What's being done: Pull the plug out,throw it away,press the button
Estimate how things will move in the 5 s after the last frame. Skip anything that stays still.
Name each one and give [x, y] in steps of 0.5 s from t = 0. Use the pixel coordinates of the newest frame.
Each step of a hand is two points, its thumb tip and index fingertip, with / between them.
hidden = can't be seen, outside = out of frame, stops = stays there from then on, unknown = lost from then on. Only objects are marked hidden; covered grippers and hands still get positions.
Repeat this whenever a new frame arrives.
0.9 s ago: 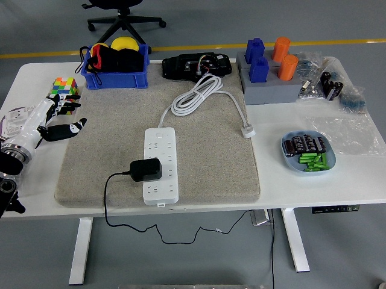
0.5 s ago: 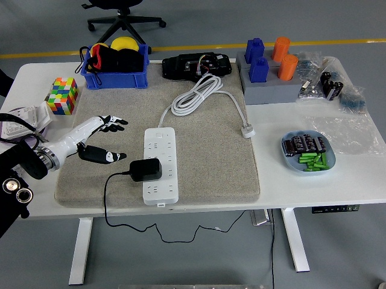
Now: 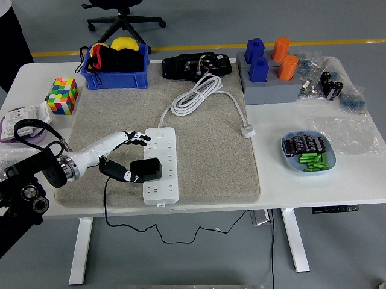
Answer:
black power adapter plug: [146, 170] [146, 170] [147, 171] [148, 167] [134, 138] [113, 131] [105, 134] [103, 135] hidden [103, 135] [103, 135]
white and black robot hand: [144, 181]/[151, 139] [147, 184]/[157, 146] [149, 179]/[160, 155] [151, 173]/[159, 151] [135, 144]/[141, 122] [116, 135]/[117, 115] [109, 137]/[111, 108] [125, 130]/[125, 97] [147, 139]/[150, 117] [156, 140]/[163, 131] [154, 140]/[163, 135]
human hand with watch and ring on the right: outside [112, 27]/[127, 31] [142, 135]/[174, 142] [143, 133]/[174, 143] [148, 128]/[176, 142] [157, 122]/[175, 133] [159, 121]/[176, 132] [159, 121]/[177, 132] [159, 121]/[174, 132] stops
human hand on the left: outside outside outside outside outside [34, 25]/[31, 29] [45, 31]/[43, 38] [46, 31]/[42, 36] [48, 33]/[45, 39] stops

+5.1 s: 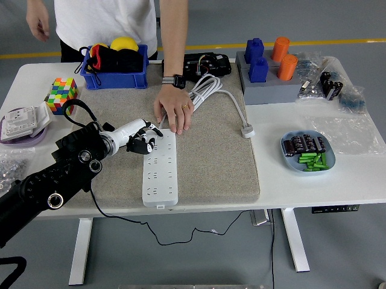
white and black robot hand: [154, 140]/[162, 135] [156, 136]/[164, 132] [138, 110]/[143, 102] [93, 93]/[86, 75] [65, 86]/[52, 67] [62, 84]/[49, 69] [60, 82]/[48, 69] [58, 83]/[48, 71] [57, 81]/[47, 71] [55, 79]/[48, 70] [54, 78]/[46, 69]
human hand with watch and ring on the right: [159, 122]/[173, 131] [159, 122]/[174, 131] [152, 97]/[165, 104] [133, 35]/[144, 36] outside outside outside outside outside outside outside

